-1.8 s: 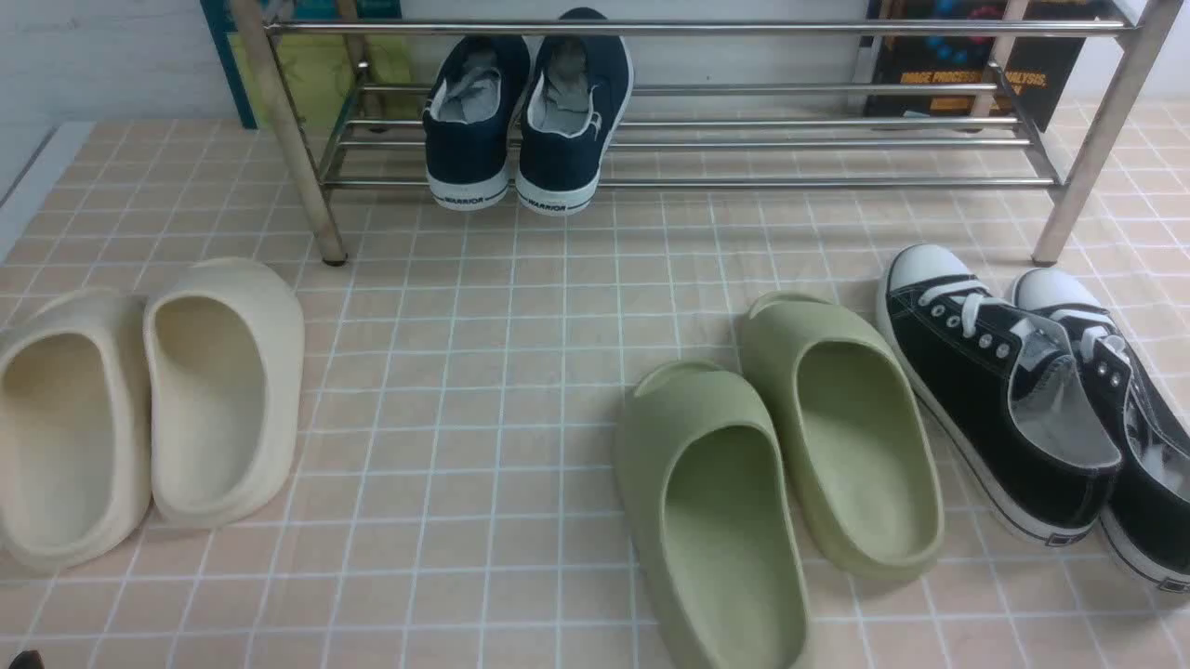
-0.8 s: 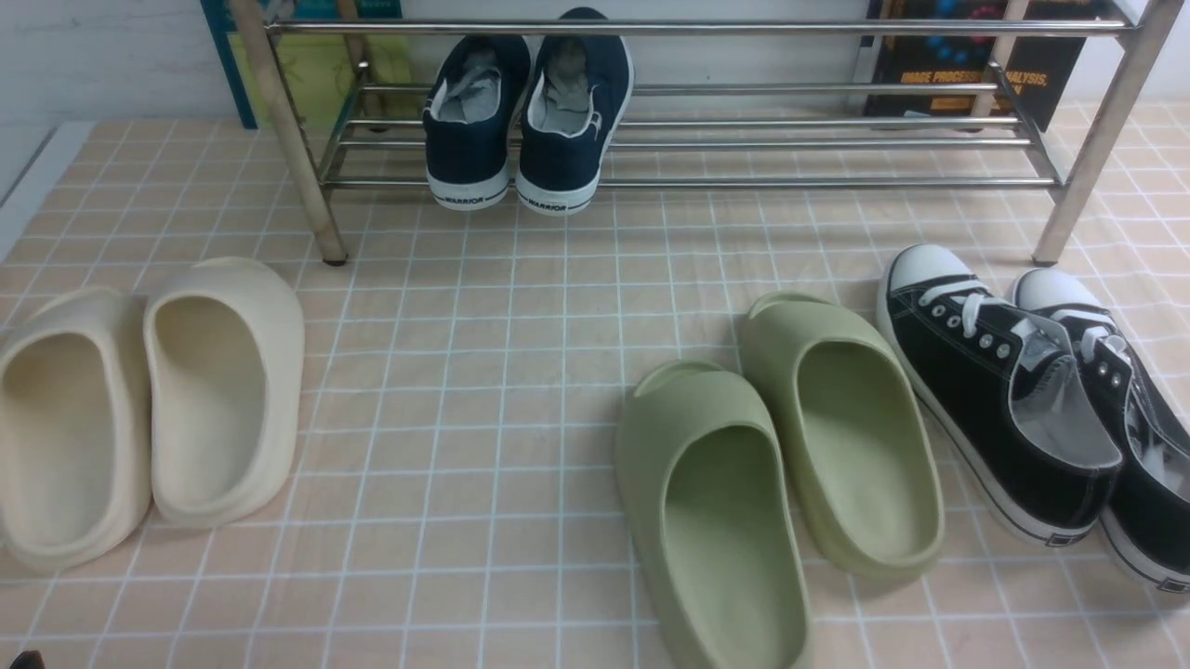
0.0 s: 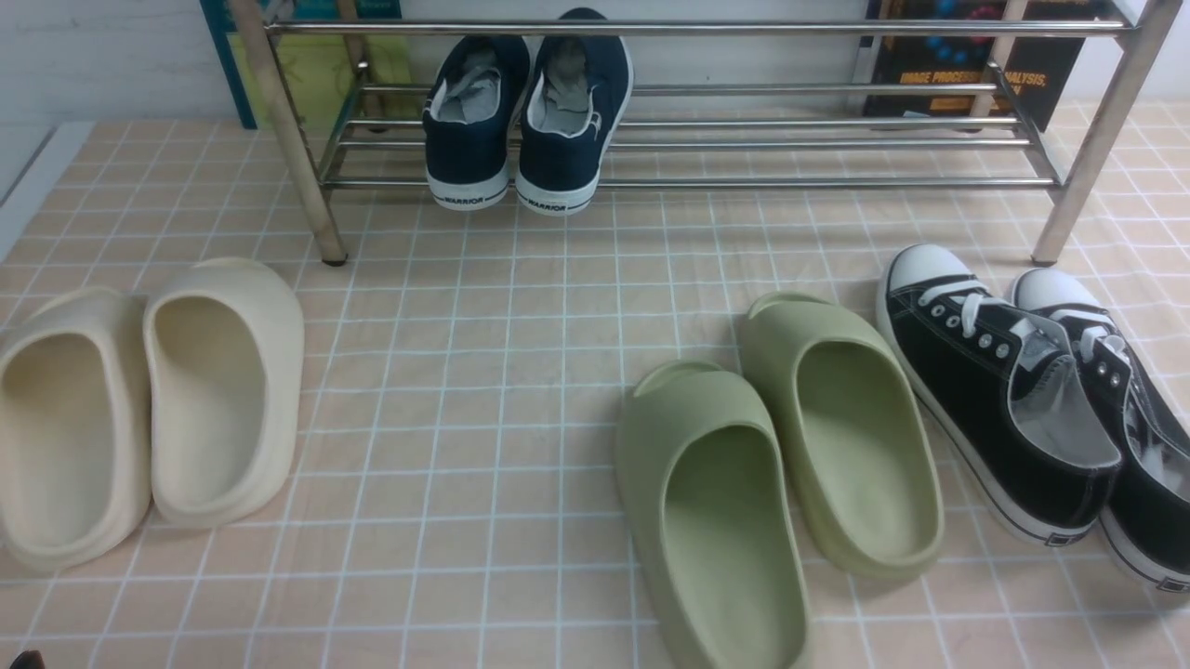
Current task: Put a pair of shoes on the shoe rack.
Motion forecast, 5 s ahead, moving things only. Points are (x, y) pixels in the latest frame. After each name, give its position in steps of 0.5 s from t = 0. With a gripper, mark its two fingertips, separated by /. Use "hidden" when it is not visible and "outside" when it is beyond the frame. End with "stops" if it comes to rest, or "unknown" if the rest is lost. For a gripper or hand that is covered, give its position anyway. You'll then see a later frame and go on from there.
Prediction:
black canvas sneaker: (999, 392) (999, 392) (999, 392) (999, 392) (999, 392) (999, 392) (999, 392) (999, 392) (999, 392) (1000, 344) (919, 199)
robot's right gripper: outside outside outside outside outside outside outside outside (981, 467)/(1048, 434) (1001, 418)/(1002, 418) (921, 242)/(923, 241)

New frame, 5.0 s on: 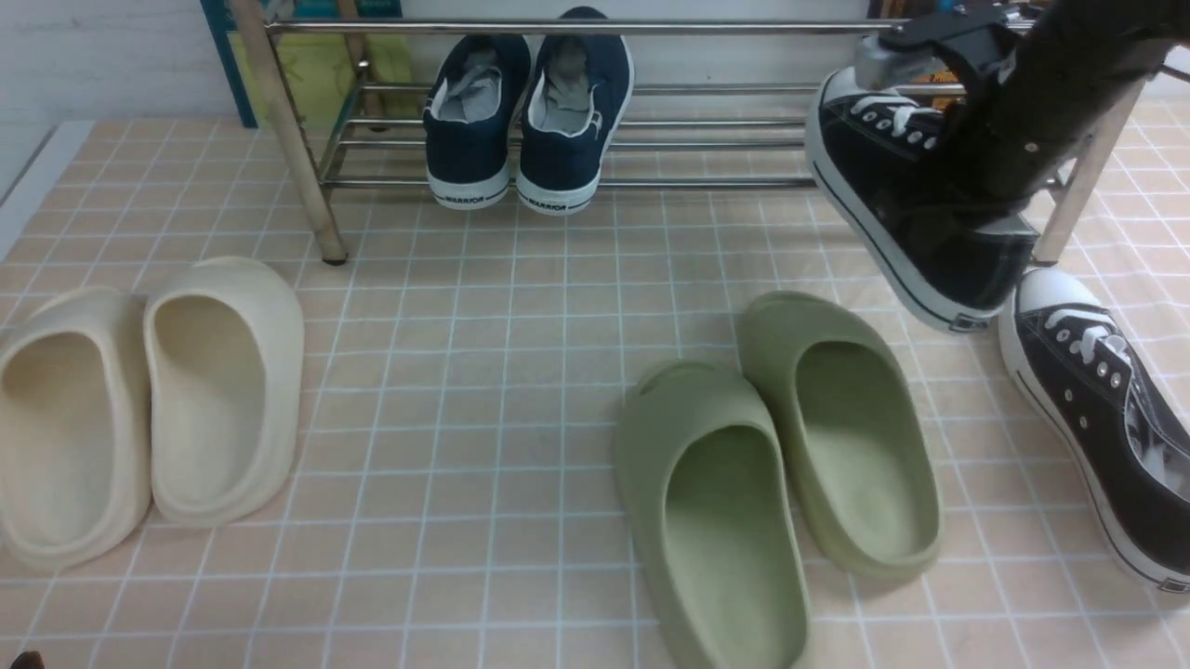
black canvas sneaker: (919, 199) (853, 135) (825, 114) stops
black canvas sneaker: (1116, 422) (1116, 422) (1116, 422) (1116, 422) (1116, 422) (1097, 383) (1051, 287) (1006, 191) (963, 123) (939, 109) (933, 112)
robot's right gripper: (921, 242)/(923, 241) (832, 160)/(833, 159) (796, 132)/(843, 113) (896, 152)/(961, 133) (1096, 494)/(1158, 483) (1101, 495)/(1122, 490) (1099, 344)/(1101, 344) (1028, 201)/(1030, 200) (950, 135)/(952, 134) (924, 126)/(968, 100) (1015, 126)/(1043, 112)

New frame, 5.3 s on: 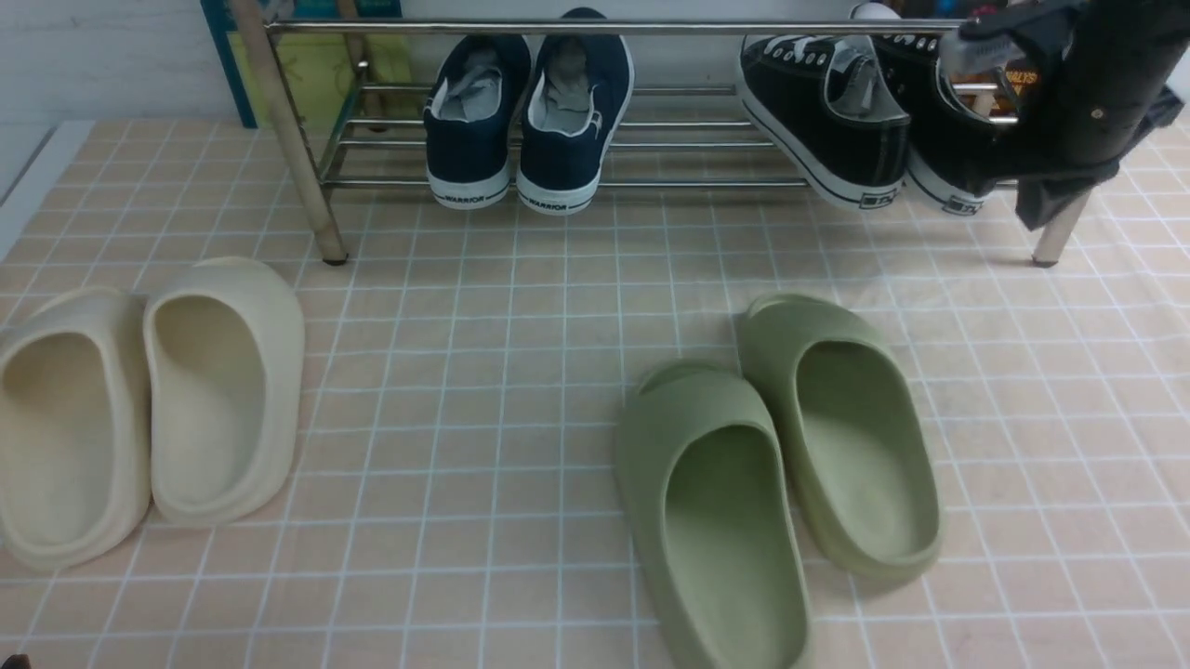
black canvas sneaker: (826, 115) (816, 114) (801, 113) stops
black canvas sneaker: (933, 112) (924, 112) (907, 112) stops
robot's right gripper: (1023, 217)/(1023, 217) (963, 208)/(963, 208) (985, 162)/(985, 162) (1127, 87)/(1129, 87) outside outside outside outside outside stops

